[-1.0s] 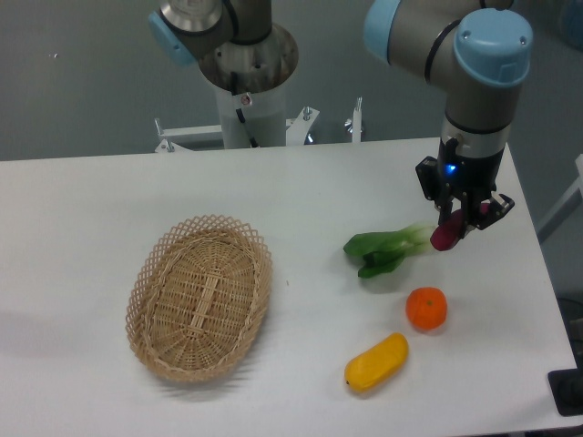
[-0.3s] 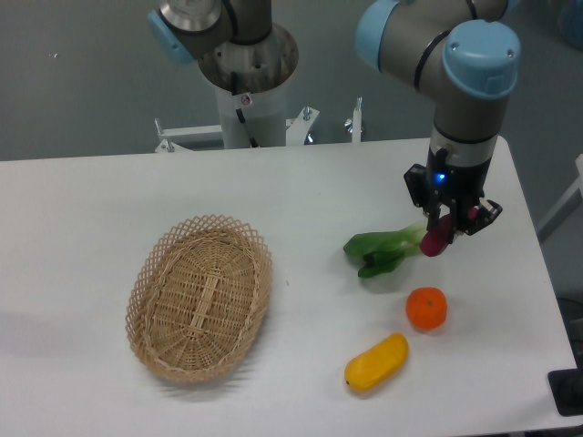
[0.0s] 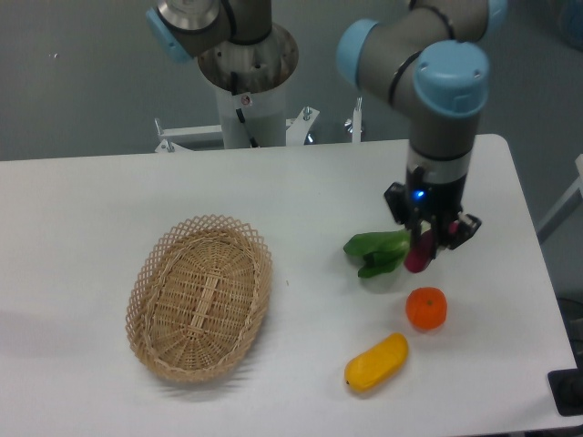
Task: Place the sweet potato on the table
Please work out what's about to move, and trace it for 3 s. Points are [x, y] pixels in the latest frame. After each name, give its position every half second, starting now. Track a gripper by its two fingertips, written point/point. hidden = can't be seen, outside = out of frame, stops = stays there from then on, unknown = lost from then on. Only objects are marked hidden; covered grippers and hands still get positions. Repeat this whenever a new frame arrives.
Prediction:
purple sweet potato: [427, 248] [370, 285] [322, 306] [312, 310] [319, 315] stops
gripper: [428, 248]/[421, 244] [372, 287]/[364, 284] [325, 306]/[317, 304] [318, 308]/[309, 305] [347, 316]/[299, 303] [416, 327]/[359, 317] [536, 250]/[475, 235]

